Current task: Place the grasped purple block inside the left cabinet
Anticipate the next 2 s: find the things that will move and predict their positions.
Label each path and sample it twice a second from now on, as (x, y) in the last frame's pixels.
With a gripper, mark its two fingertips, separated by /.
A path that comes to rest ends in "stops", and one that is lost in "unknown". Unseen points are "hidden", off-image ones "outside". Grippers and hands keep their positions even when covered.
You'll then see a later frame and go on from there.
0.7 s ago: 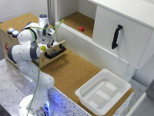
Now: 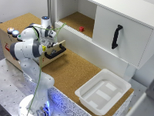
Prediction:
purple block: (51, 45) (52, 44) (50, 40) (53, 34) (58, 29)
gripper: (52, 45)/(45, 42) (51, 43)/(47, 41) (49, 36)/(47, 36) (54, 30)/(52, 29) (63, 23)/(61, 22)

